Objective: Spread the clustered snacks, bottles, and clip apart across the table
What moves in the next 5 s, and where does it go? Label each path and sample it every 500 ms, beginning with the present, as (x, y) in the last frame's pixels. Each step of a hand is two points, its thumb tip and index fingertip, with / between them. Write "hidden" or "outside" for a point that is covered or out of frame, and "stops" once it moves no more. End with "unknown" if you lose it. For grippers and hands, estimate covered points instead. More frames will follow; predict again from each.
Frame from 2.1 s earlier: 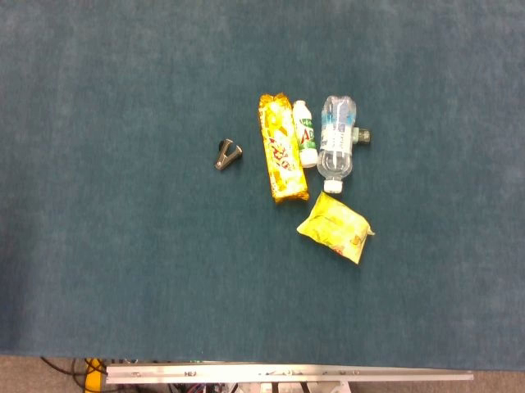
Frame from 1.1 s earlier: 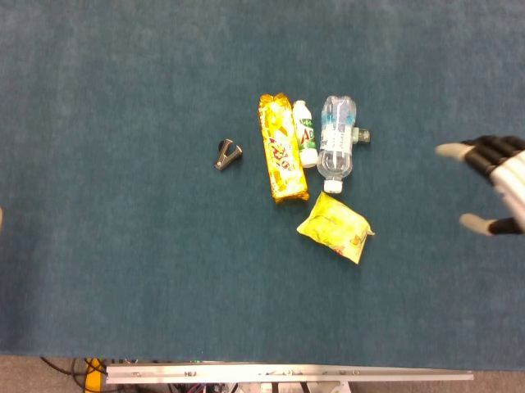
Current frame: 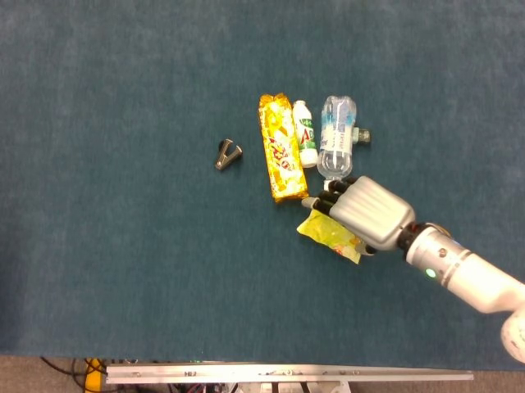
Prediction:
yellow snack bag: (336, 228) (335, 230) (336, 231) (340, 235) (348, 242) (342, 277) stops
right robot hand: (358, 248)/(304, 202) (357, 252)/(301, 206) (360, 254)/(302, 208) (358, 257)/(310, 217) (354, 261)/(323, 232) (358, 298)/(315, 269) (361, 277)/(293, 228) (359, 211)/(310, 149) (324, 188)/(272, 133) (301, 186)/(248, 140) (299, 186)/(250, 143)

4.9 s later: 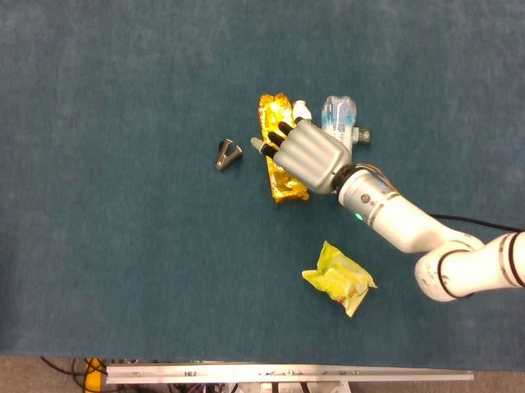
long gold biscuit pack: (282, 148) (279, 148) (277, 148) (280, 148) (258, 175) (252, 254) (280, 278) (291, 277) (293, 287) stops
right robot hand: (302, 185)/(253, 141) (288, 190)/(237, 150) (282, 190)/(244, 164) (281, 185)/(247, 161) (264, 209)/(227, 188) (259, 278)/(221, 269) (285, 301)/(247, 291) (294, 296)/(248, 278) (302, 275)/(245, 241) (362, 201)/(338, 166) (388, 161)/(381, 133)

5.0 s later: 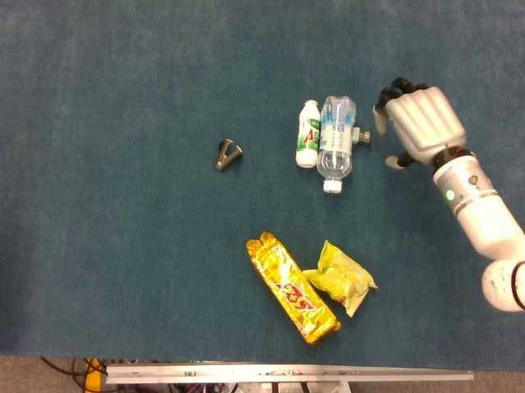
small white bottle with green label: (308, 134) (308, 134) (308, 134) (308, 134) (308, 134) (303, 134) (302, 134) (301, 134) (297, 133) (292, 133) (292, 133)
clear plastic water bottle: (336, 142) (336, 142) (336, 142) (336, 142) (336, 142) (330, 142) stops
small metal hex fitting: (362, 136) (362, 136) (362, 136) (362, 136) (361, 135) (356, 133) (355, 131) (355, 128) (350, 124) (326, 121) (264, 121)
right robot hand: (388, 161)/(381, 133) (399, 149)/(393, 122) (390, 148)/(384, 121) (369, 152)/(369, 124) (366, 145)/(365, 123) (360, 143)/(358, 122) (356, 145)/(356, 120) (353, 141)/(354, 118) (349, 136)/(349, 114) (325, 133)/(324, 108) (266, 133)/(264, 109)

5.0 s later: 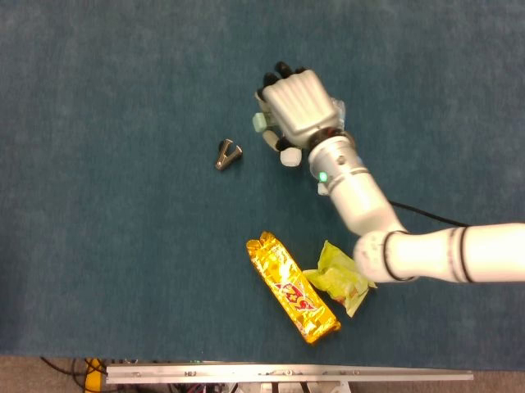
small metal hex fitting: (264, 121) (238, 127) (270, 151) stops
left robot hand: outside outside outside (47, 213)/(36, 216) (104, 190)/(118, 142) (163, 179)/(179, 119) (198, 176)/(218, 126) (215, 172)/(230, 129) (222, 172)/(234, 135) (222, 172)/(230, 141) (208, 166)/(213, 141)
right robot hand: (266, 133)/(264, 109) (242, 138)/(225, 88) (272, 120)/(248, 61) (383, 132)/(369, 43) (466, 156)/(470, 57) (502, 178)/(512, 79) (512, 187)/(523, 91) (523, 190)/(523, 97) outside outside outside

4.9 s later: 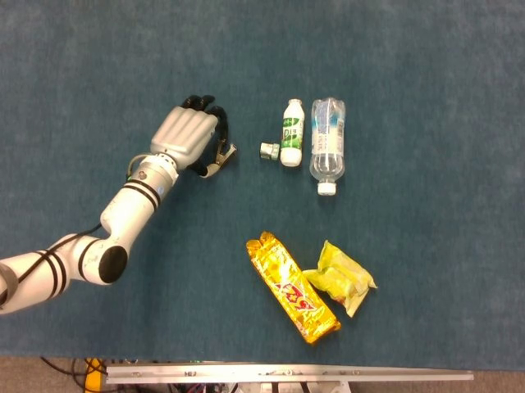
V-shaped metal clip: (224, 154) (212, 151) (212, 151) (212, 151) (209, 155) (194, 155) (194, 155) (194, 155) (194, 153) (181, 146) (152, 130)
left robot hand: (217, 167)/(222, 142) (171, 161)/(175, 138) (193, 166)/(209, 127) (206, 172)/(229, 131) (198, 179)/(221, 144) (172, 179)/(194, 145) (183, 170)/(199, 138) (184, 166)/(196, 137) (185, 165)/(193, 141) (173, 157)/(179, 133) (151, 143)/(158, 113)

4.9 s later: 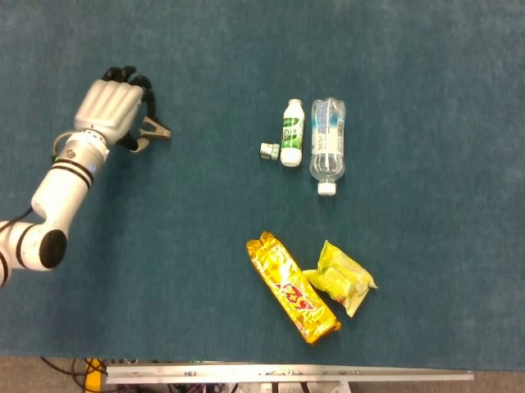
small white bottle with green label: (292, 133) (292, 133) (292, 133) (292, 133) (292, 133) (292, 133) (292, 133) (292, 133) (292, 133) (294, 133) (305, 131)
left robot hand: (147, 142)/(152, 117) (168, 150)/(182, 97) (210, 156)/(222, 116) (237, 161)/(249, 125) (241, 156)/(255, 112) (214, 141)/(228, 89) (181, 138)/(194, 81) (162, 146)/(173, 87) (151, 146)/(161, 87) (147, 147)/(154, 88) (145, 148)/(153, 90)
right robot hand: outside outside outside outside outside (495, 199)/(464, 117) (421, 178)/(363, 120) (351, 170)/(300, 129) (332, 182)/(283, 143) (332, 180)/(290, 151) (334, 179)/(292, 142)

